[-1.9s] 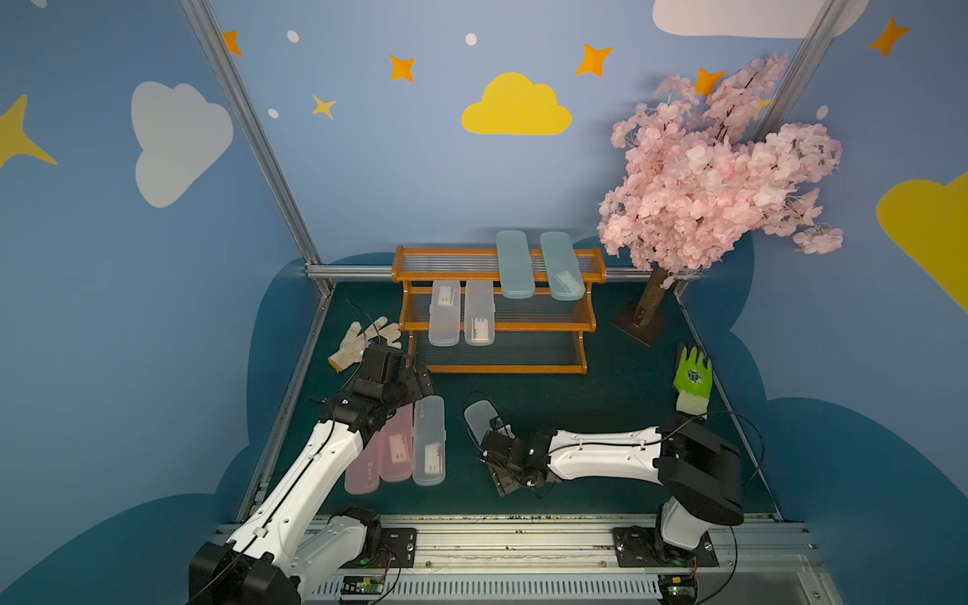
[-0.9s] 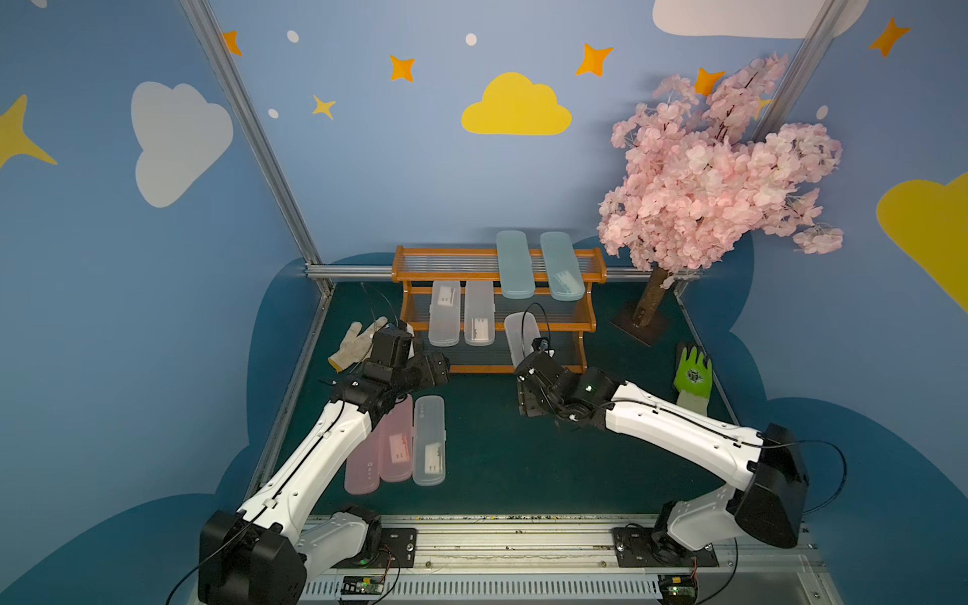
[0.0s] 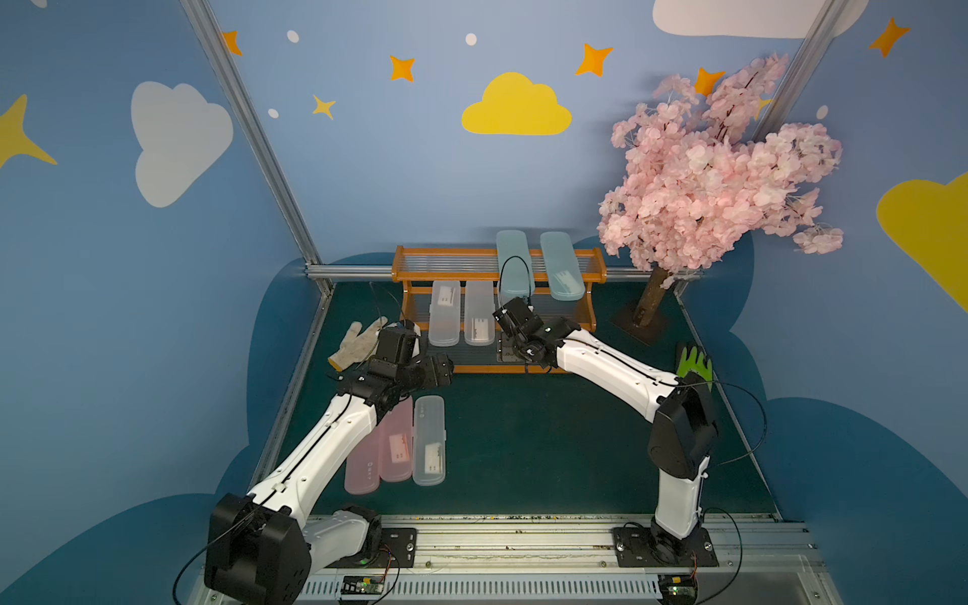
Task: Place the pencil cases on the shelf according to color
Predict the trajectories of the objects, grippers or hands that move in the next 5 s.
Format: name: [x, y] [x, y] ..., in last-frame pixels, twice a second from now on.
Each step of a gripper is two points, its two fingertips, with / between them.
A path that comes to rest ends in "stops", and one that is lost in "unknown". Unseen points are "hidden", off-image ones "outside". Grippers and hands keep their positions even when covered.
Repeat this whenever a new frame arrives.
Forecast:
clear pencil case: [430, 440] [430, 440] [430, 440] [430, 440] [433, 439] [460, 428] [460, 428] [461, 428] [467, 425] [473, 422] [483, 419]
robot's left gripper: [416, 371]/[452, 364] [418, 371]/[453, 364] [415, 387]/[451, 378] [414, 438]/[452, 427] [424, 453]/[462, 448] [444, 429]/[483, 424] [386, 424]/[424, 407] [364, 430]/[399, 406] [383, 435]/[416, 412] stops
robot's right gripper: [504, 346]/[532, 346] [496, 335]/[529, 336] [500, 345]/[537, 346] [505, 389]/[544, 385] [518, 414]/[557, 407] [520, 423]/[559, 417] [464, 439]/[501, 432] [444, 441]/[480, 433] [478, 457]/[511, 447] [495, 464]/[527, 445] [486, 456]/[511, 437]

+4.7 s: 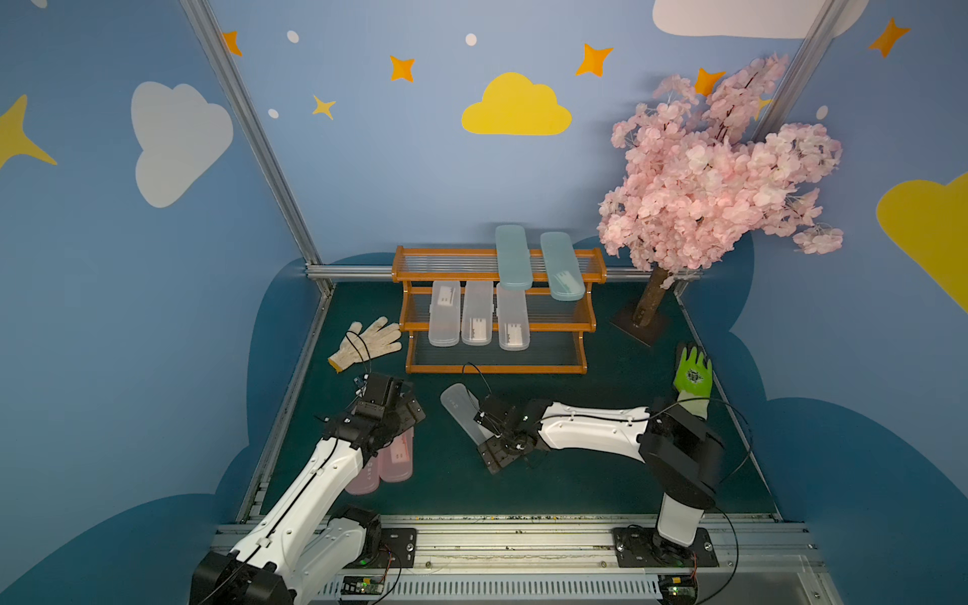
clear pencil case: [473, 422] [492, 417] [517, 410] [562, 386] [578, 356] [571, 330] [566, 317] [559, 314] stops
robot's left gripper: [382, 429]/[416, 407] [384, 427]/[418, 406] [392, 423]/[426, 404] [392, 422]/[427, 403] [393, 420]/[427, 402] [393, 421]/[428, 404] [394, 422]/[429, 404] [392, 424]/[427, 407] [384, 425]/[420, 407] [376, 436]/[411, 415] [395, 447]/[430, 428]
robot's right gripper: [489, 458]/[518, 437] [489, 454]/[512, 439] [526, 455]/[552, 442] [565, 437]/[594, 428] [568, 404]/[598, 402] [564, 368]/[592, 370] [550, 350]/[576, 355] [542, 337]/[568, 341] [537, 338]/[571, 343] [534, 362]/[571, 365] [540, 393]/[578, 394]

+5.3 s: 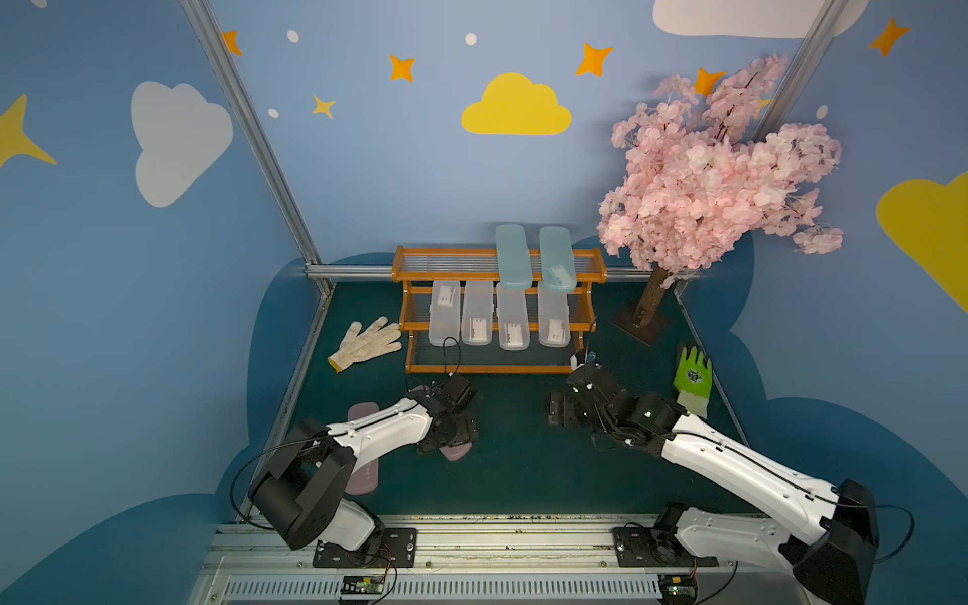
pink pencil case with label: [439, 423] [442, 423] [442, 423] [442, 423] [446, 422] [473, 420] [509, 414] [534, 394] [536, 372] [530, 361] [528, 361]
plain pink pencil case: [363, 448] [363, 448] [363, 448] [366, 449] [381, 453] stops
robot's left gripper: [435, 444]/[471, 434] [383, 418]/[420, 398] [350, 451]/[379, 420] [347, 438]/[377, 410] [374, 436]/[408, 415] [379, 443]/[414, 422] [368, 439]/[403, 416] [369, 448]/[405, 426] stops
robot's right gripper: [546, 401]/[584, 400] [501, 423]/[535, 412] [437, 439]/[467, 420] [437, 446]/[466, 426] [455, 449]/[481, 430] [477, 455]/[500, 438] [514, 450]/[541, 436] [540, 430]/[569, 422] [534, 402]/[561, 398] [525, 384]/[551, 383] [515, 381]/[549, 380]

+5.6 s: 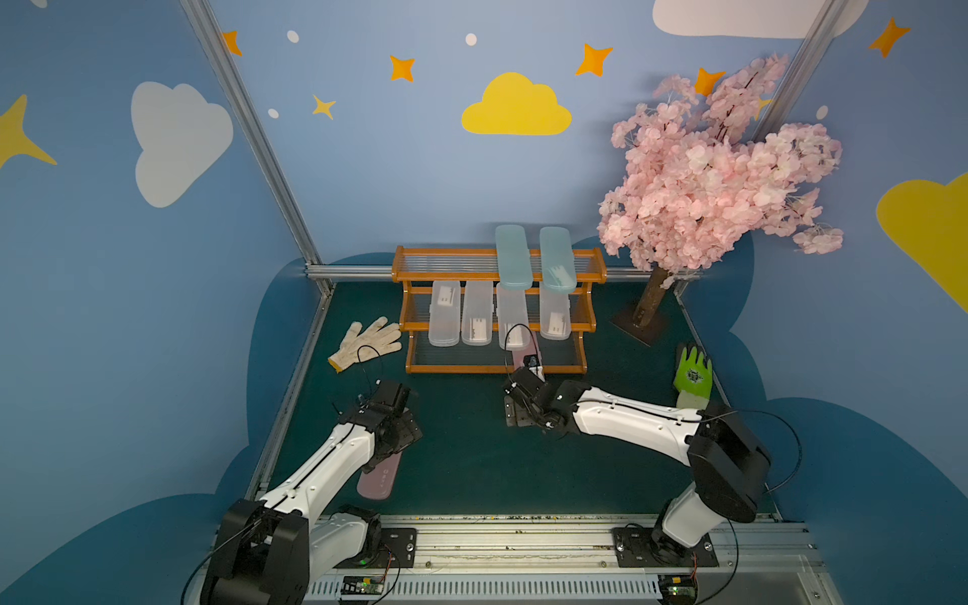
plain pink pencil case: [384, 454] [384, 454] [388, 453] [410, 450] [435, 446] [436, 445] [436, 445] [439, 441] [463, 411] [455, 390] [455, 379]
robot's left gripper: [376, 457]/[411, 435] [413, 444]/[448, 426] [366, 454]/[397, 426] [392, 455]/[421, 428] [409, 432]/[438, 407] [352, 414]/[381, 384] [345, 413]/[373, 382] [347, 413]/[374, 382] [358, 405]/[385, 376] [363, 393]/[391, 365] [365, 392]/[393, 365]
robot's right gripper: [513, 405]/[549, 401] [516, 418]/[554, 411] [503, 430]/[539, 419] [503, 430]/[540, 418] [496, 436]/[533, 425] [432, 468]/[469, 453] [424, 476]/[461, 460] [433, 471]/[460, 460] [458, 445]/[487, 435] [444, 413]/[471, 406] [440, 395]/[471, 392]

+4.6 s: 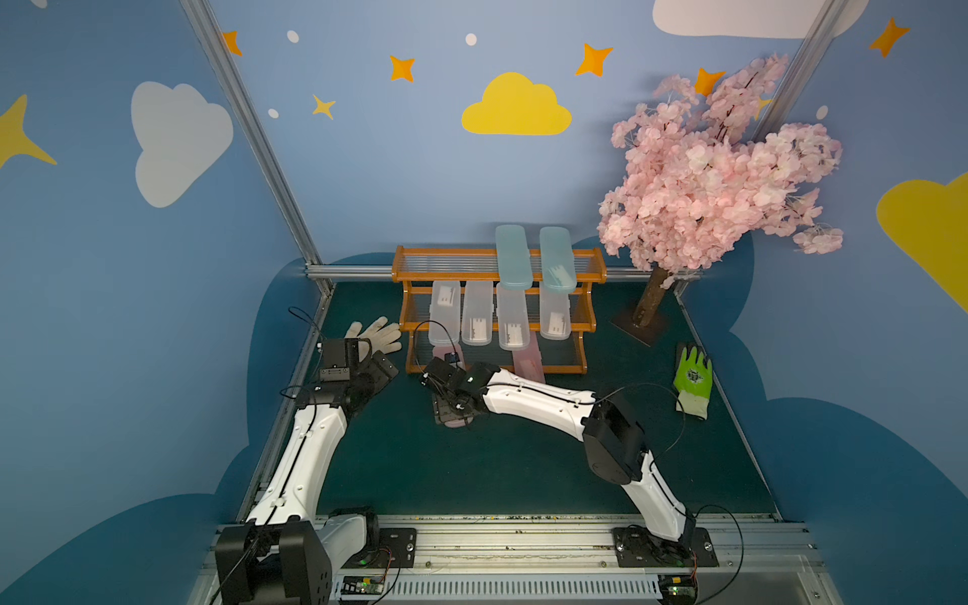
plain pink pencil case: [452, 387] [455, 377] [456, 375] [457, 374] [456, 368] [455, 360] stops
robot's left gripper: [363, 392]/[391, 365] [366, 392]/[394, 366] [367, 392]/[395, 366] [364, 390]/[393, 364] [365, 392]/[394, 366] [366, 395]/[396, 369] [362, 395]/[393, 370] [346, 387]/[380, 363] [354, 385]/[390, 371] [348, 374]/[386, 364] [361, 372]/[397, 367]
robot's right gripper: [443, 409]/[470, 404] [438, 395]/[472, 392] [435, 408]/[471, 401] [457, 425]/[471, 421] [456, 415]/[467, 413] [452, 390]/[463, 389] [447, 388]/[467, 386] [444, 405]/[481, 394] [565, 384]/[607, 380] [624, 356]/[663, 361] [626, 365]/[662, 370]

